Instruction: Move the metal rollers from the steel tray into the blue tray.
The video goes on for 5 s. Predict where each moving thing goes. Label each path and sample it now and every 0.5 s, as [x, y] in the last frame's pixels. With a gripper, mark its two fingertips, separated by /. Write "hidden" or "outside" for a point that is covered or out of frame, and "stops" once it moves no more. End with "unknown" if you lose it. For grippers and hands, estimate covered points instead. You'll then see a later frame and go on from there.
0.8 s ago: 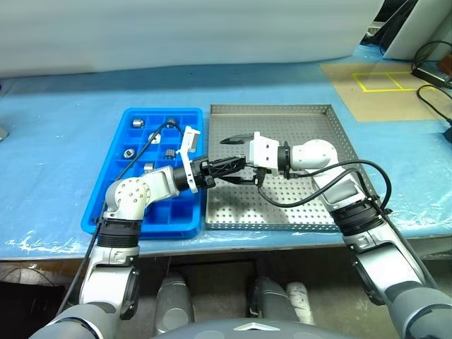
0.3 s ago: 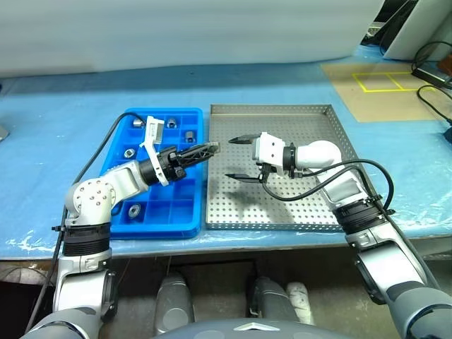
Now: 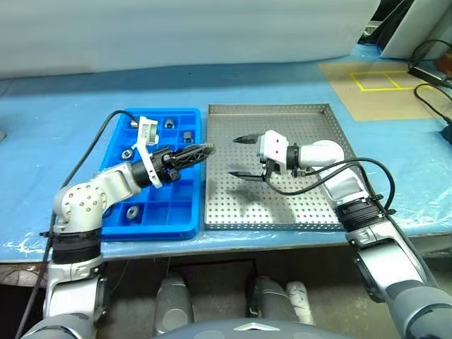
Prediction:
metal roller: [210, 149] [181, 165] [165, 182] [165, 187] [166, 189] [165, 194] [164, 193] [165, 193] [163, 194] [164, 193] [167, 192]
metal roller: hidden [283, 167] [283, 167] [283, 167] [283, 167] [283, 167] [283, 167] [285, 167] [270, 156] [244, 159] [217, 164]
left gripper: [213, 147]/[214, 150] [180, 161]/[187, 170] [161, 178]/[171, 188] [163, 181]/[172, 193] [175, 162]/[185, 176] [191, 135]/[200, 148] [202, 143]/[214, 156] [209, 147]/[221, 160] [197, 140]/[207, 153] [186, 145]/[196, 159] [176, 153]/[187, 168]
right gripper: [228, 172]/[232, 141] [226, 143]/[237, 125] [226, 133]/[241, 120] [229, 135]/[243, 122] [245, 140]/[260, 128] [271, 146]/[287, 134] [274, 161]/[289, 149] [273, 170]/[287, 160] [260, 160]/[272, 151] [237, 159]/[248, 147] [213, 161]/[223, 146]

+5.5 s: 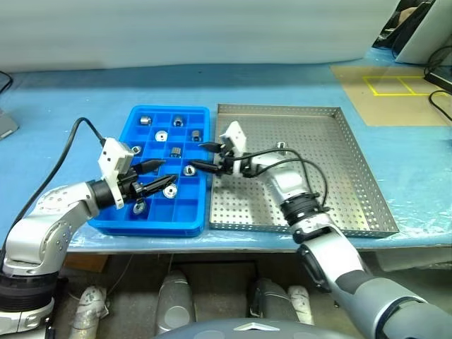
metal roller: [281, 148] [274, 147] [275, 146] [274, 144] [261, 145] [229, 159] [199, 179] [191, 186] [190, 190] [186, 192] [181, 193]
left gripper: [166, 161]/[177, 177] [202, 148]/[214, 162] [218, 144]/[230, 158] [219, 145]/[231, 159] [211, 143]/[223, 157] [174, 153]/[185, 167] [155, 166]/[167, 182] [160, 168]/[172, 182] [166, 158]/[178, 171] [184, 148]/[197, 159] [209, 142]/[223, 151]
right gripper: [189, 162]/[198, 145] [241, 140]/[258, 129] [260, 138]/[278, 132] [261, 143]/[275, 139] [251, 143]/[263, 138] [220, 161]/[226, 153] [191, 182]/[194, 172] [191, 182]/[195, 170] [207, 165]/[216, 150] [229, 153]/[245, 140] [248, 146]/[271, 138]

